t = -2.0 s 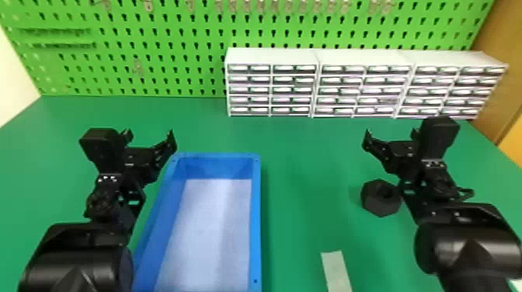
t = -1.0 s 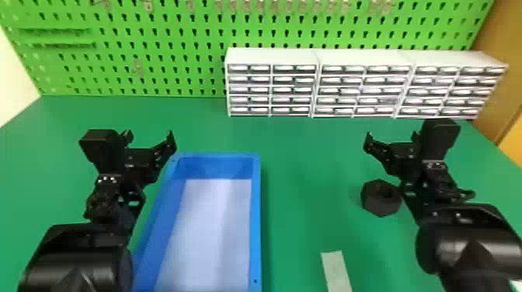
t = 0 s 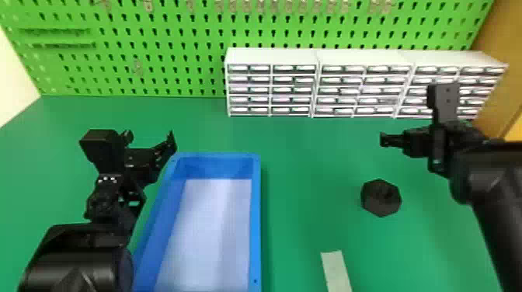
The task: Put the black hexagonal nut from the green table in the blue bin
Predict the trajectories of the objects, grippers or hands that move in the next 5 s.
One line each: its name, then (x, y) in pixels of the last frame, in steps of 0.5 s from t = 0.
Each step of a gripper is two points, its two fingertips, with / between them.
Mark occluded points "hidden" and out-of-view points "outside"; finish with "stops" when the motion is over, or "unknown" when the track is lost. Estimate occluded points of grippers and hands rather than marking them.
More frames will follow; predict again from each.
black hexagonal nut: (381, 197) (381, 197) (381, 197) (381, 197) (381, 197) (381, 197) (381, 197) (382, 195) (384, 192) (381, 175) (377, 149)
robot's right gripper: (382, 136)/(421, 130) (386, 147)/(420, 139) (384, 162)/(416, 151) (383, 173)/(413, 159) (383, 183)/(411, 170) (381, 189)/(409, 177) (380, 192)/(408, 180) (383, 193)/(400, 186) (387, 191)/(394, 188) (389, 184)/(395, 181) (391, 153)/(398, 150)

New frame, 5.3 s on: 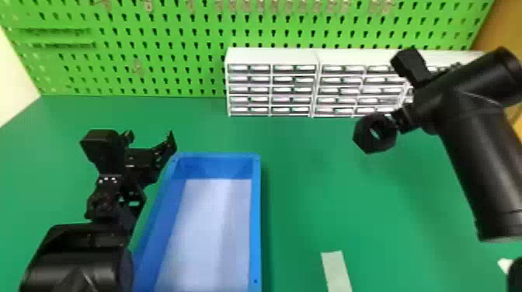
black hexagonal nut: (374, 133) (345, 108) (308, 101) (261, 122) (231, 149) (216, 178) (206, 195) stops
robot's right gripper: (378, 131)/(385, 128) (351, 102)/(357, 98) (311, 93)/(318, 88) (261, 115)/(266, 110) (227, 145)/(232, 139) (210, 177)/(214, 169) (207, 194)/(211, 186) (207, 198)/(215, 183) (208, 204)/(226, 170) (210, 202)/(228, 167) (218, 165)/(242, 138)

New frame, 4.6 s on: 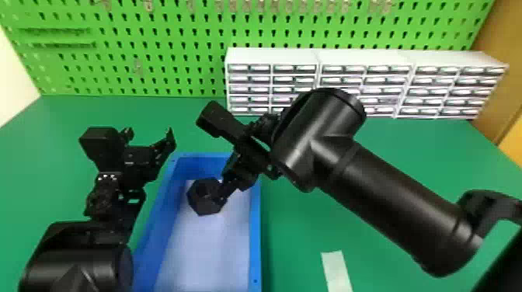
robot's left gripper: (132, 128)/(169, 129) (133, 130)/(170, 130) (134, 132)/(171, 133) (135, 132)/(172, 133) (136, 130)/(173, 130) (139, 130)/(176, 131) (139, 133)/(175, 134) (138, 135)/(174, 135) (140, 140)/(176, 140) (143, 139)/(179, 139) (144, 140)/(180, 140)
robot's right gripper: (210, 200)/(228, 166) (223, 159)/(247, 133) (248, 133)/(275, 113) (278, 120)/(308, 102) (304, 118)/(337, 104) (316, 125)/(352, 115) (317, 135)/(355, 126) (318, 147)/(356, 139) (331, 146)/(373, 142) (334, 148)/(376, 145) (337, 151)/(379, 148)

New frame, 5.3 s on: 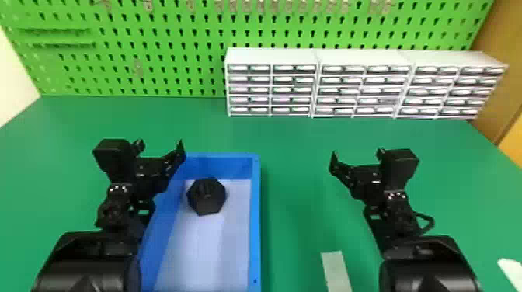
robot's right gripper: (335, 151)/(376, 149) (344, 155)/(385, 154) (348, 156)/(390, 154) (346, 153)/(388, 150) (345, 151)/(387, 148) (344, 151)/(386, 147) (345, 150)/(387, 148) (347, 151)/(389, 149) (346, 151)/(389, 148) (345, 149)/(388, 145) (344, 148)/(387, 145)

